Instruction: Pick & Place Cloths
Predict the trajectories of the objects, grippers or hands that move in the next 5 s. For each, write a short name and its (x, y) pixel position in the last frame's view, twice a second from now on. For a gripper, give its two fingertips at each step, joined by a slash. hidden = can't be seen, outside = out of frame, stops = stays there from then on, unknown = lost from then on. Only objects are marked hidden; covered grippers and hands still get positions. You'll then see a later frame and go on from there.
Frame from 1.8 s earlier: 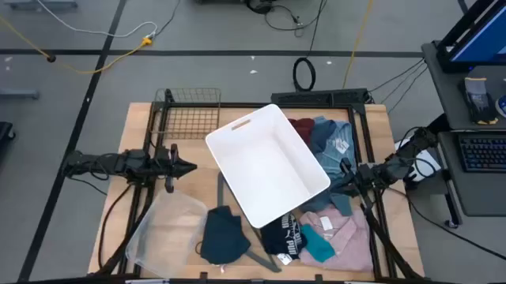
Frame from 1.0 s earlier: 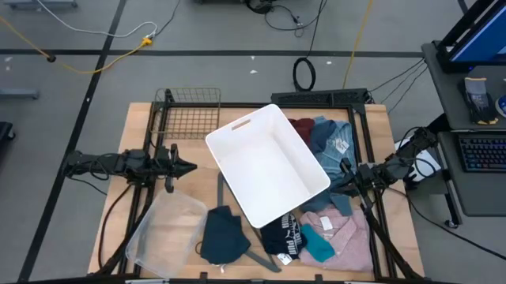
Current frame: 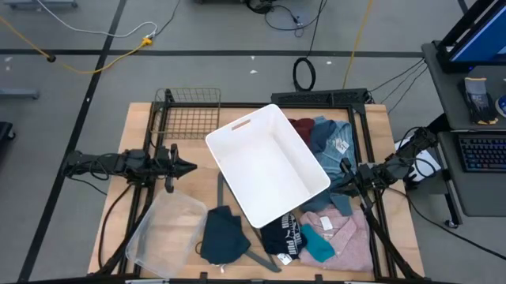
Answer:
robot's left gripper: (197, 167)/(197, 168) (197, 167)/(197, 168) (197, 167)/(197, 168) (186, 150)/(186, 150) (178, 148)/(177, 149) (199, 158)/(198, 159) (214, 206)/(214, 207) (217, 246)/(218, 247) (223, 255)/(224, 256) (224, 258)/(224, 259) (231, 249)/(231, 250)
robot's right gripper: (331, 191)/(331, 191) (333, 189)/(333, 189) (334, 188)/(333, 188) (342, 180)/(342, 180) (347, 176)/(347, 176) stops

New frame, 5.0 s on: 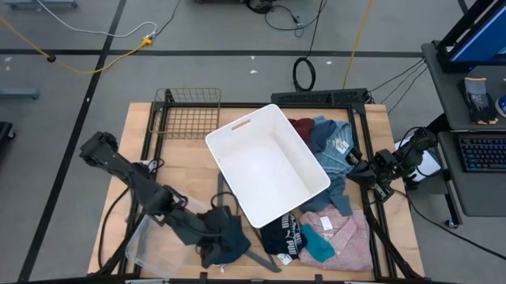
dark teal cloth: (224, 237) (224, 237) (224, 237) (224, 237) (224, 237) (224, 237) (224, 236) (225, 237) (228, 241) (232, 251) (233, 253)
robot's left gripper: (231, 249)/(231, 250) (231, 248)/(231, 248) (229, 246)/(229, 247) (223, 238)/(222, 250) (226, 239)/(223, 251) (228, 236)/(223, 248) (228, 233)/(223, 243) (226, 239)/(226, 240) (235, 247)/(235, 247) (228, 258)/(228, 258) (229, 255)/(229, 255)

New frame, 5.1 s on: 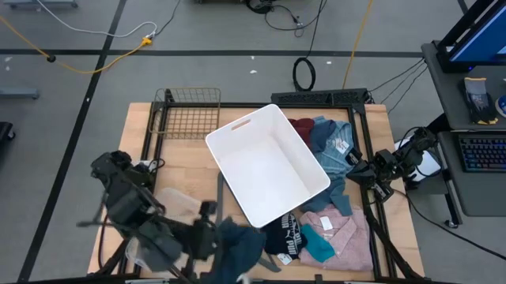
dark teal cloth: (233, 252) (229, 192) (215, 174) (216, 123) (195, 76) (195, 59) (182, 71) (191, 82) (191, 97) (189, 110) (189, 115)
robot's left gripper: (231, 247)/(231, 247) (214, 184)/(214, 184) (200, 163)/(200, 163) (208, 113)/(208, 113) (185, 56)/(185, 56) (193, 41)/(193, 41) (178, 51)/(178, 51) (191, 69)/(191, 69) (189, 93)/(189, 93) (190, 109)/(190, 109) (193, 112)/(193, 113)

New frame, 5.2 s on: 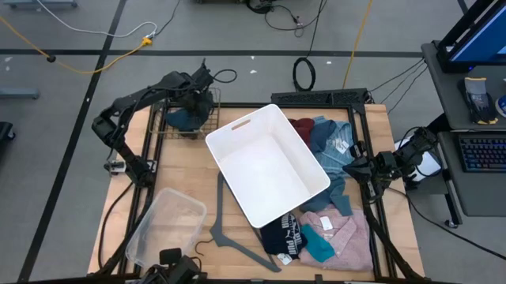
robot's left gripper: (194, 110)/(194, 113) (190, 98)/(193, 108) (200, 103)/(204, 108) (223, 125)/(223, 126) (229, 140)/(229, 141) (230, 140)/(230, 141) (230, 140)/(230, 141) (228, 139)/(228, 140) (214, 134)/(214, 134) (209, 133)/(209, 133) (209, 133)/(209, 133)
robot's right gripper: (343, 168)/(343, 168) (343, 168)/(343, 167) (343, 168)/(343, 167) (343, 168)/(343, 167) (343, 167)/(343, 167) (343, 167)/(343, 167) (341, 154)/(341, 154) (344, 133)/(344, 133) (341, 134)/(341, 133) (331, 144)/(331, 144) (340, 144)/(340, 144)

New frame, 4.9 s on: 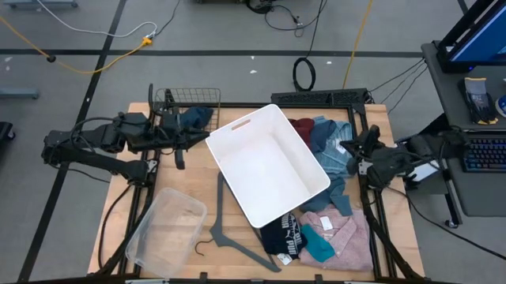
slate blue cloth: (321, 136) (321, 136) (321, 136) (321, 136) (321, 136) (320, 136) (320, 134) (320, 132) (320, 125) (320, 113) (317, 110)
robot's left gripper: (209, 133)/(209, 133) (209, 133)/(210, 134) (209, 133)/(210, 134) (209, 133)/(210, 134) (209, 133)/(210, 134) (209, 133)/(210, 134) (209, 133)/(210, 134) (209, 133)/(210, 134) (209, 133)/(210, 134) (209, 129)/(209, 131) (221, 131)/(221, 132)
robot's right gripper: (340, 143)/(340, 143) (338, 138)/(339, 138) (326, 130)/(331, 127) (326, 126)/(337, 123) (322, 128)/(332, 124) (322, 130)/(330, 128) (325, 129)/(326, 129) (327, 125)/(327, 124) (333, 110)/(333, 110) (328, 95)/(328, 95) (329, 86)/(329, 86)

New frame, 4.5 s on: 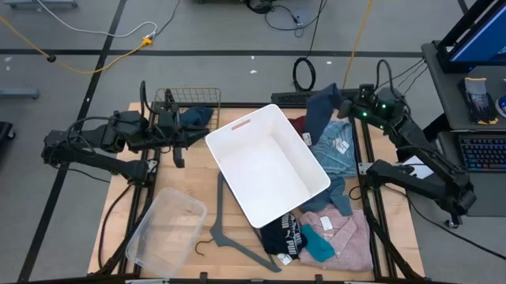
slate blue cloth: (320, 113) (317, 110) (314, 107) (310, 109) (306, 116) (290, 114) (273, 121) (267, 128) (251, 146) (227, 165) (206, 172)
robot's left gripper: (209, 129)/(209, 131) (220, 131)/(220, 132) (232, 122)/(232, 125) (236, 113)/(239, 124) (249, 112)/(251, 125) (265, 116)/(265, 130) (269, 117)/(270, 131) (271, 130)/(271, 131) (256, 146)/(256, 146) (230, 150)/(230, 150) (213, 162)/(213, 162)
robot's right gripper: (329, 96)/(329, 96) (329, 87)/(329, 87) (325, 86)/(325, 86) (327, 87)/(327, 87) (327, 82)/(327, 82) (291, 88)/(291, 88) (278, 94)/(278, 94) (272, 100)/(272, 100) (274, 102)/(271, 99) (279, 115)/(273, 112) (297, 114)/(294, 111)

